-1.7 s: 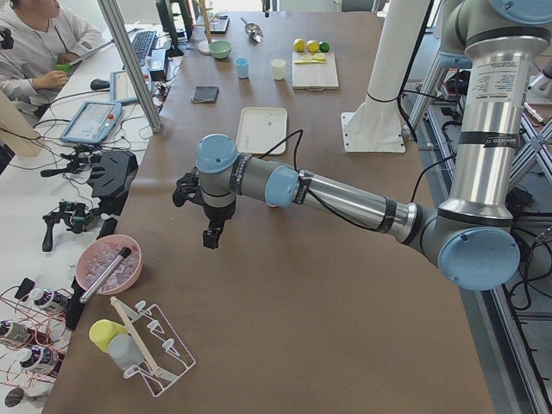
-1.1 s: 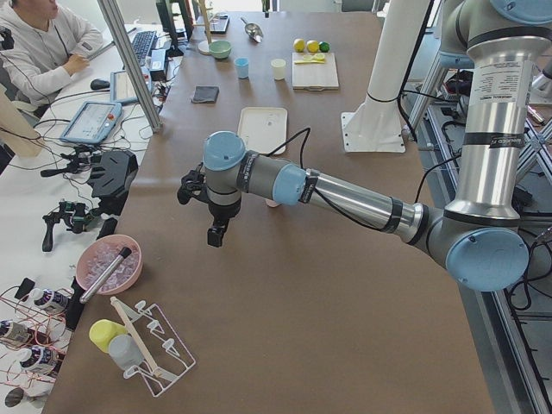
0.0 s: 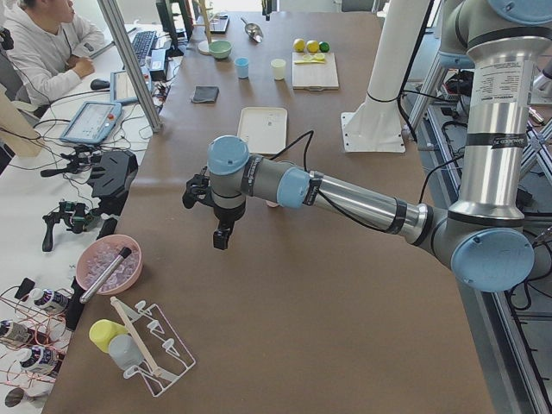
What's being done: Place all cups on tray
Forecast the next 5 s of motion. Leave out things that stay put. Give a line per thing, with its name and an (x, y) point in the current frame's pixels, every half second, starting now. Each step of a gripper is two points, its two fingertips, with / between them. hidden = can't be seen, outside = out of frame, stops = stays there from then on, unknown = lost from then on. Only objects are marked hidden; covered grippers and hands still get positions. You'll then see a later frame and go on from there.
pink cup: (273, 193) (273, 193) (273, 193) (273, 193) (273, 193) (273, 193) (273, 193) (272, 178) (270, 156) (269, 135) (267, 132)
cream cup: (279, 69) (279, 69) (279, 69) (278, 70) (271, 76) (266, 83) (268, 98) hidden hidden hidden hidden
robot's left gripper: (224, 246)/(236, 219) (236, 222)/(244, 197) (247, 200)/(252, 178) (252, 195)/(256, 174) (262, 197)/(264, 179) (268, 202)/(271, 186) (273, 202)/(275, 192) (274, 192)/(274, 191) (267, 160)/(267, 160) (270, 139)/(270, 138) (267, 139)/(267, 138)
robot's right gripper: (268, 23)/(265, 18) (269, 36)/(266, 31) (273, 53)/(270, 48) (278, 66)/(276, 61) (273, 72)/(273, 71) (265, 81)/(265, 80) (265, 97)/(265, 97) (268, 103)/(268, 102) (261, 93)/(261, 88) (248, 64)/(247, 58) (242, 56)/(242, 48)

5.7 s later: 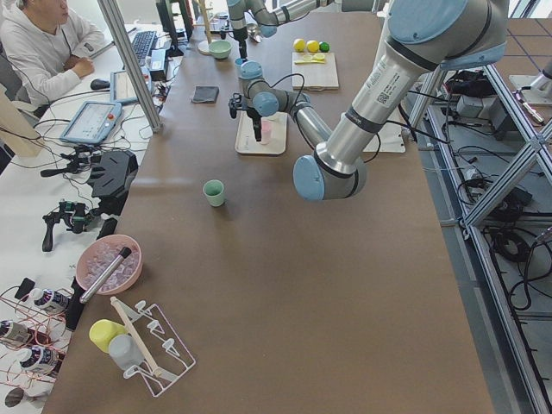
green cup: (214, 192) (214, 192) (214, 192) (214, 192) (215, 191) (216, 188) (227, 166) (238, 140) (243, 130) stops
blue cup: (241, 67) (239, 71) (242, 82) (249, 100) (252, 108) (253, 109) hidden hidden hidden hidden hidden
robot's left gripper: (259, 142)/(259, 127) (245, 149)/(246, 133) (225, 185)/(231, 168) (208, 204)/(215, 187) (205, 209)/(211, 192) (216, 201)/(218, 193) (218, 163)/(218, 162) (240, 135)/(240, 135) (244, 139)/(244, 136) (232, 141)/(233, 126) (212, 169)/(218, 150)
robot's right gripper: (246, 65)/(246, 58) (242, 67)/(242, 66) (242, 81)/(242, 81) (251, 100)/(251, 100) (254, 106)/(254, 103) (242, 87)/(245, 81) (237, 72)/(240, 67) (239, 57)/(241, 52) (241, 52)/(242, 47) (240, 48)/(241, 42) (241, 34)/(241, 28)

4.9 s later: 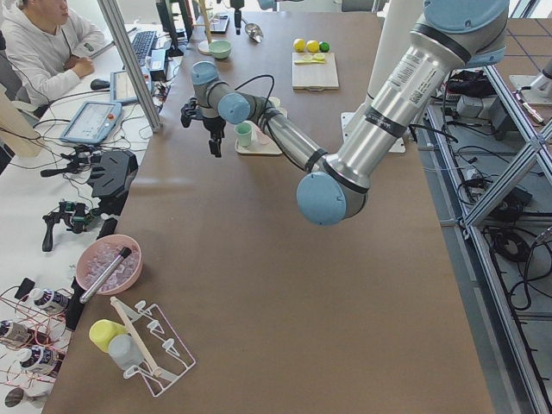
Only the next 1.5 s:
robot's left gripper: (218, 157)/(222, 139) (200, 209)/(212, 188) (210, 257)/(225, 232) (218, 264)/(232, 238)
robot's right gripper: (239, 38)/(240, 31) (246, 28)/(246, 22) (252, 25)/(251, 18) (253, 24)/(252, 17)

